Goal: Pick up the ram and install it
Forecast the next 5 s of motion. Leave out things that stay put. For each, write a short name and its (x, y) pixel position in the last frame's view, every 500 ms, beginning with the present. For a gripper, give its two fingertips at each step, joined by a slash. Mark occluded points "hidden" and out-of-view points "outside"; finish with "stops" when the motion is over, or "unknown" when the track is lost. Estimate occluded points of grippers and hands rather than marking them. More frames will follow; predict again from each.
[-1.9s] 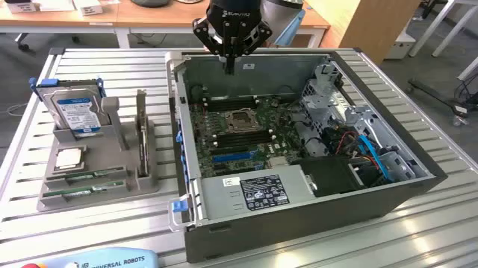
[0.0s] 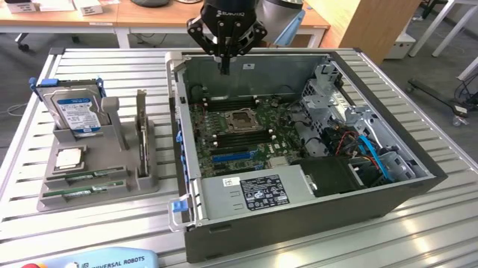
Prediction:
black Robotiq gripper: (223, 74)/(227, 74) (218, 74)/(223, 74) (215, 74)/(219, 74) (211, 74)/(216, 74) (209, 74)/(213, 74) (205, 75)/(210, 75) (201, 75)/(205, 75) (196, 75)/(201, 75) (192, 75)/(196, 75) (186, 75)/(190, 75) (179, 76)/(184, 76)

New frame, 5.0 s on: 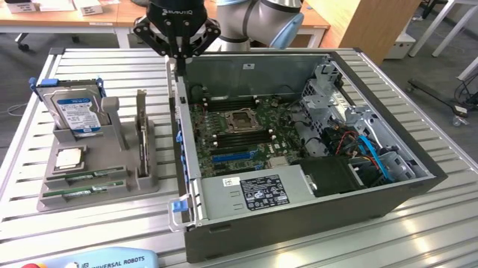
black Robotiq gripper: (179, 76)/(184, 76) (170, 76)/(174, 76) (160, 77)/(165, 77) (151, 77)/(156, 77) (141, 78)/(146, 78) (131, 78)/(136, 78) (120, 79)/(125, 79) (109, 79)/(114, 79) (98, 80)/(103, 80) (90, 80)/(95, 80) (81, 80)/(87, 80)

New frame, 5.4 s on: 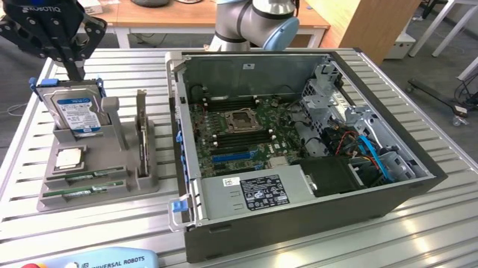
black Robotiq gripper: (74, 80)/(80, 80) (72, 81)/(78, 81) (70, 82)/(76, 82) (69, 83)/(75, 83) (67, 87)/(73, 87) (66, 90)/(72, 90) stops

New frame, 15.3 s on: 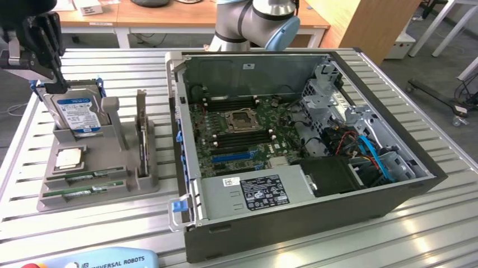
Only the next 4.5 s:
black Robotiq gripper: (57, 93)/(60, 89) (57, 93)/(60, 90) (57, 93)/(60, 90) (57, 94)/(60, 90) (58, 94)/(60, 90) (58, 96)/(60, 92) (59, 97)/(61, 94) (61, 100)/(63, 96) (62, 102)/(64, 98) (63, 104)/(65, 100)

